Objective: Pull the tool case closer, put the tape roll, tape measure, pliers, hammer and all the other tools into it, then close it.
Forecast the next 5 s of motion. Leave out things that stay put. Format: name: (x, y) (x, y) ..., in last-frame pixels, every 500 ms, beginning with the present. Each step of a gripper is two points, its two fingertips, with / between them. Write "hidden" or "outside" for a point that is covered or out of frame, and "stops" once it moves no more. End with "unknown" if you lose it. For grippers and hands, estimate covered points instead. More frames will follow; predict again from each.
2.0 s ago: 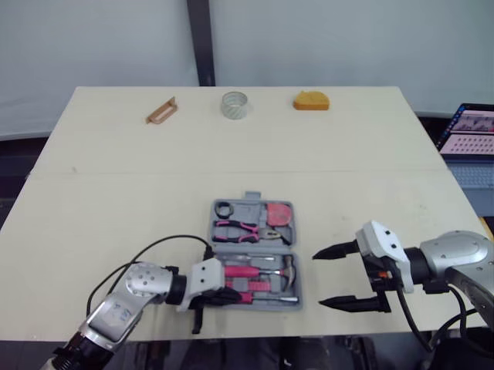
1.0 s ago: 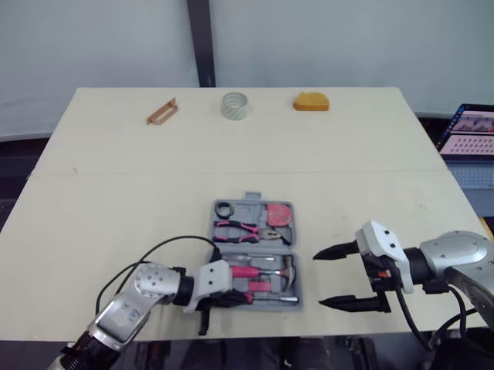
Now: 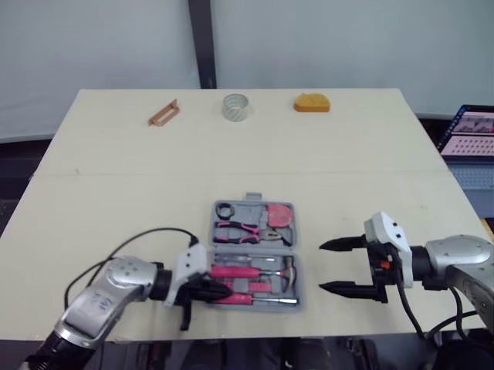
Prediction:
grey tool case: (253, 254) (253, 254) (253, 254) (254, 255) (254, 255) (255, 256) (254, 261) (253, 269) (252, 275) stops
pink-handled screwdriver: (249, 299) (249, 299) (249, 299) (249, 299) (251, 299) (252, 300) (254, 308) (251, 316) (249, 324) (249, 328) (249, 328)
pink-handled hammer: (255, 272) (255, 272) (255, 272) (255, 272) (256, 272) (257, 273) (257, 279) (255, 287) (252, 294) stops
pink and black pliers: (247, 233) (247, 233) (247, 233) (247, 233) (248, 233) (248, 235) (247, 240) (244, 246) (242, 251) stops
pink tape measure: (279, 214) (279, 214) (279, 214) (279, 214) (279, 214) (279, 215) (277, 219) (276, 225) (276, 230) stops
black tape roll: (224, 210) (224, 210) (224, 210) (224, 210) (224, 211) (224, 212) (222, 218) (220, 223) (218, 227) (217, 231) (217, 231)
clear tester screwdriver: (244, 258) (244, 258) (244, 258) (245, 258) (245, 259) (246, 260) (246, 266) (244, 273) (242, 279) stops
left gripper: (233, 291)/(232, 294) (216, 273)/(216, 276) (200, 255)/(200, 258) (199, 247)/(199, 250) (209, 247)/(208, 250) (217, 248)/(216, 251) (216, 254)/(216, 257) (214, 261)/(213, 264) (212, 267)/(211, 270) (211, 271)/(210, 274) (211, 271)/(210, 274)
right gripper: (319, 247)/(318, 285) (319, 243)/(314, 272) (319, 238)/(310, 259) (313, 239)/(305, 252) (302, 244)/(298, 251) (294, 248)/(292, 250) (293, 252)/(291, 254) (292, 259)/(290, 261) (290, 266)/(289, 267) stops

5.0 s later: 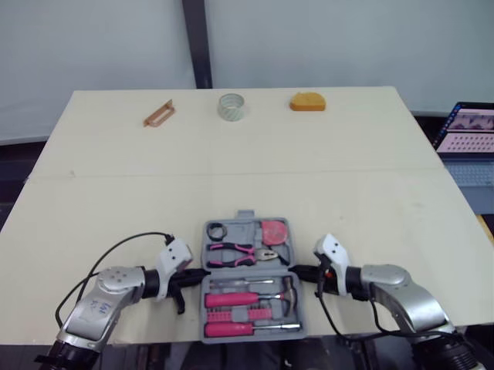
grey tool case: (251, 279) (251, 279) (251, 279) (250, 279) (248, 281) (247, 280) (245, 279) (244, 278) (243, 278) (240, 281) (237, 285)
pink-handled screwdriver: (249, 328) (249, 328) (249, 328) (249, 329) (247, 329) (247, 329) (245, 330) (244, 329) (243, 327) (237, 329) (231, 330)
pink-handled hammer: (252, 298) (252, 298) (252, 298) (252, 298) (250, 298) (249, 298) (247, 299) (246, 298) (246, 297) (242, 299) (238, 300)
pink and black pliers: (242, 255) (242, 255) (242, 255) (241, 255) (238, 256) (237, 256) (236, 255) (234, 255) (233, 254) (230, 257) (228, 259)
pink tape measure: (274, 232) (274, 232) (274, 232) (273, 232) (270, 232) (269, 232) (268, 229) (268, 228) (269, 228) (269, 237) (269, 246)
black tape roll: (217, 231) (217, 231) (217, 231) (216, 232) (213, 233) (211, 232) (209, 231) (207, 229) (204, 229) (202, 234) (200, 238)
clear tester screwdriver: (242, 283) (242, 283) (242, 283) (241, 283) (239, 284) (238, 284) (237, 284) (236, 284) (235, 283) (232, 284) (229, 284)
left gripper: (211, 271)/(210, 274) (211, 288)/(211, 291) (212, 305)/(211, 308) (214, 316)/(214, 319) (216, 319)/(215, 322) (215, 320)/(214, 323) (214, 320)/(213, 323) (214, 320)/(213, 323) (213, 317)/(213, 320) (207, 307)/(206, 310) (200, 297)/(200, 300)
right gripper: (289, 268)/(288, 270) (288, 257)/(286, 258) (286, 245)/(285, 247) (284, 236)/(282, 237) (279, 232)/(276, 232) (274, 236)/(269, 236) (280, 234)/(269, 239) (284, 231)/(269, 240) (282, 227)/(270, 237) (278, 226)/(272, 241) (274, 226)/(274, 244)

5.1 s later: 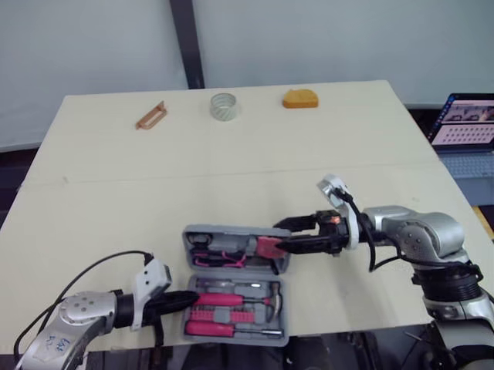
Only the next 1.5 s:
grey tool case: (236, 285) (236, 294) (235, 302) (235, 309)
left gripper: (199, 294)/(198, 298) (179, 274)/(182, 280) (158, 253)/(166, 263) (142, 236)/(153, 250)
right gripper: (273, 226)/(274, 245) (285, 227)/(284, 247) (296, 229)/(295, 250) (306, 230)/(303, 251)

